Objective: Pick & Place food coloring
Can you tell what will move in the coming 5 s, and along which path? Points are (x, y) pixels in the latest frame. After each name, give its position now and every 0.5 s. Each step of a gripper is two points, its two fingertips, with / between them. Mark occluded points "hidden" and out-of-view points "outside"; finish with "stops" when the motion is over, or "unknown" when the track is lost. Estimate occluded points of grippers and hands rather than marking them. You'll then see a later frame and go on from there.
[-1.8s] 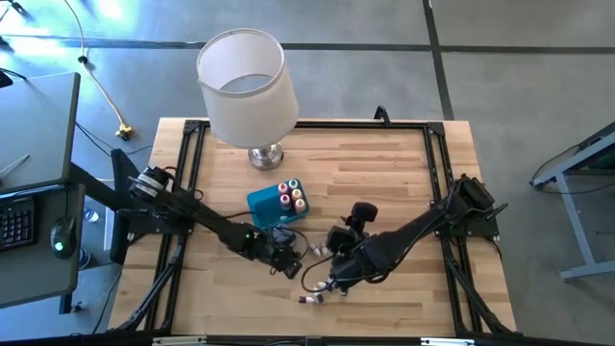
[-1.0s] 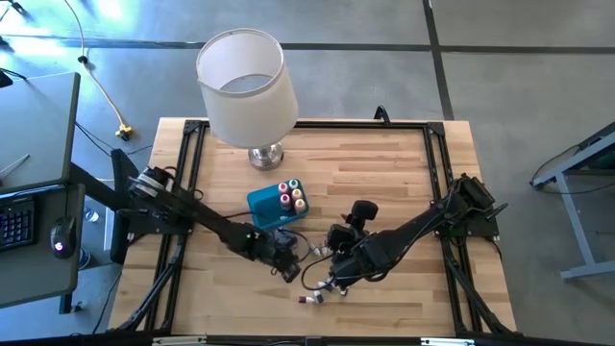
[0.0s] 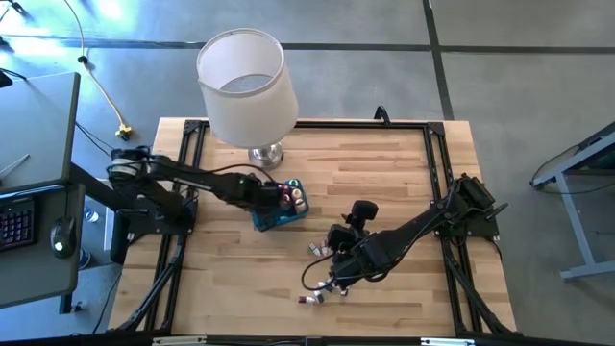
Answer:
robot's left gripper: (266, 202)/(267, 206) (262, 197)/(266, 206) (257, 195)/(260, 206) (258, 198)/(260, 209) (252, 196)/(253, 207) (247, 189)/(249, 199) (246, 186)/(248, 196) (246, 186)/(248, 197) (244, 191)/(247, 202) (262, 210)/(262, 221) (280, 227)/(279, 238)
robot's right gripper: (339, 222)/(343, 214) (336, 222)/(340, 213) (337, 227)/(337, 219) (337, 236)/(335, 227) (324, 235)/(323, 231) (284, 208)/(284, 203) (284, 211)/(284, 207) (283, 213)/(283, 206) (293, 230)/(293, 220) (328, 258)/(323, 251) (325, 249)/(320, 242)

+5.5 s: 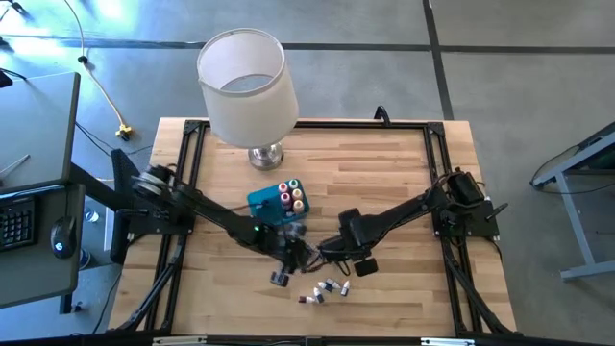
robot's left gripper: (308, 257)/(304, 266) (314, 246)/(311, 256) (317, 246)/(313, 256) (316, 250)/(313, 259) (310, 252)/(309, 255) (272, 218)/(272, 223) (266, 208)/(266, 213) (261, 201)/(261, 213) (252, 198)/(255, 211) (251, 226)/(253, 239) (252, 226)/(254, 238)
robot's right gripper: (357, 248)/(354, 240) (384, 239)/(382, 231) (370, 228)/(372, 220) (367, 224)/(368, 216) (366, 223)/(368, 215) (365, 223)/(367, 214) (364, 221)/(365, 213) (363, 221)/(365, 213) (355, 229)/(356, 220) (333, 273)/(329, 265) (343, 263)/(337, 258)

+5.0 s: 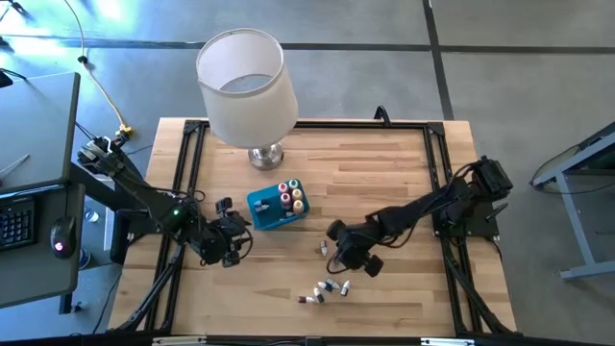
small food coloring bottle: (337, 257) hidden hidden hidden hidden hidden (263, 214) stops
robot's left gripper: (252, 226)/(254, 238) (253, 225)/(255, 237) (253, 225)/(255, 237) (253, 222)/(256, 234) (254, 216)/(257, 228) (250, 215)/(253, 227) (250, 223)/(251, 236) (249, 238)/(250, 250) stops
robot's right gripper: (343, 263)/(337, 258) (340, 258)/(334, 253) (340, 263)/(333, 259) (331, 261)/(328, 259) (264, 217)/(263, 212) (266, 221)/(265, 214) (278, 217)/(277, 207) (319, 213)/(322, 204) (340, 245)/(340, 235) (324, 269)/(324, 260) (322, 264)/(322, 255)

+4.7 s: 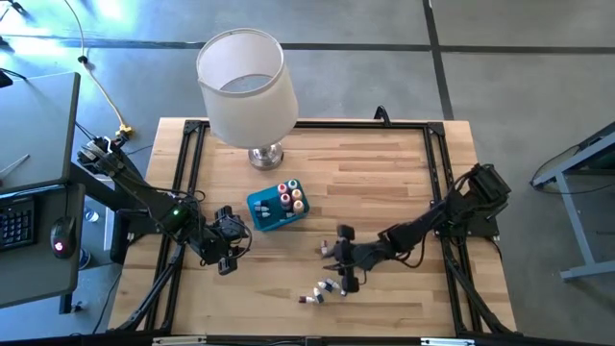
small food coloring bottle: (324, 248) (324, 248) (324, 248) hidden hidden hidden hidden hidden (272, 209) stops
robot's left gripper: (249, 238)/(250, 250) (249, 238)/(250, 250) (249, 238)/(250, 250) (249, 238)/(250, 250) (249, 238)/(250, 250) (249, 238)/(250, 250) (249, 238)/(250, 250) (250, 237)/(251, 249) (256, 231)/(258, 243) (293, 274)/(291, 287) (309, 297)/(306, 310)
robot's right gripper: (323, 268)/(323, 259) (321, 269)/(320, 260) (318, 263)/(319, 254) (321, 256)/(323, 248) (320, 246)/(324, 239) (324, 244)/(325, 241) (284, 211)/(285, 207) (270, 215)/(271, 210) (273, 217)/(275, 207) (323, 227)/(326, 217) (341, 259)/(344, 251)

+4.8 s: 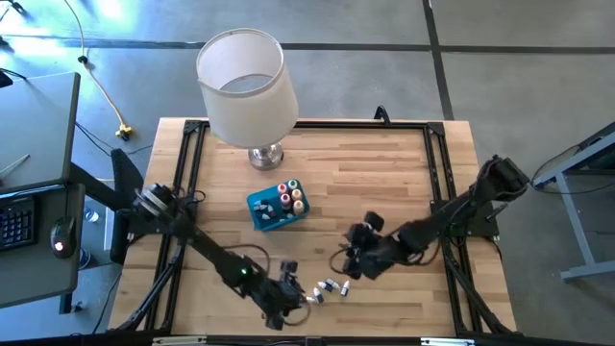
robot's left gripper: (305, 293)/(302, 306) (309, 295)/(307, 308) (303, 288)/(301, 300) (303, 293)/(302, 297) (267, 231)/(268, 235) (263, 202)/(265, 207) (265, 209)/(265, 214) (266, 211)/(267, 217) (266, 206)/(267, 217) (259, 209)/(261, 219) (261, 200)/(264, 211)
robot's right gripper: (339, 244)/(343, 235) (337, 263)/(339, 254) (333, 268)/(334, 259) (333, 268)/(334, 258) (333, 268)/(333, 259) (333, 267)/(333, 258) (332, 267)/(333, 257) (331, 264)/(332, 254) (332, 271)/(332, 261) (349, 298)/(345, 289) (347, 290)/(343, 282)

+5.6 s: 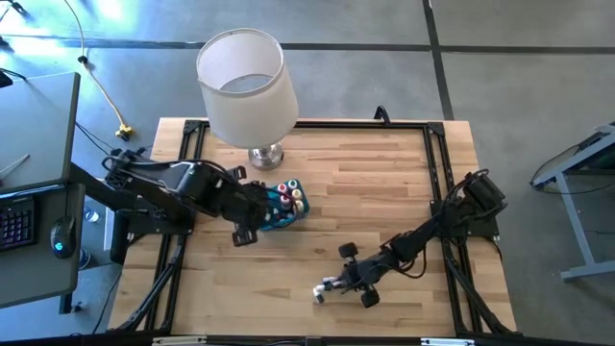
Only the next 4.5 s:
green food coloring bottle: (343, 286) hidden hidden hidden (261, 217) stops
purple food coloring bottle: (323, 287) (322, 287) (322, 287) (322, 287) hidden hidden (322, 287) hidden (219, 325) (188, 301)
small food coloring bottle: (331, 281) (330, 281) (330, 281) (330, 281) hidden hidden hidden hidden (344, 260) (344, 260)
robot's left gripper: (257, 201)/(259, 213) (246, 171)/(248, 183) (241, 166)/(244, 178) (242, 170)/(243, 182) (242, 170)/(243, 183) (241, 171)/(244, 183) (241, 171)/(244, 183) (241, 171)/(244, 183) (241, 170)/(244, 182) (238, 183)/(240, 195)
robot's right gripper: (339, 287)/(338, 283) (279, 221)/(279, 216) (270, 213)/(271, 207) (277, 230)/(277, 218) (315, 286)/(313, 276) (330, 285)/(329, 273) (329, 276)/(329, 265) (331, 274)/(331, 265) (301, 251)/(300, 250) (292, 230)/(292, 224)

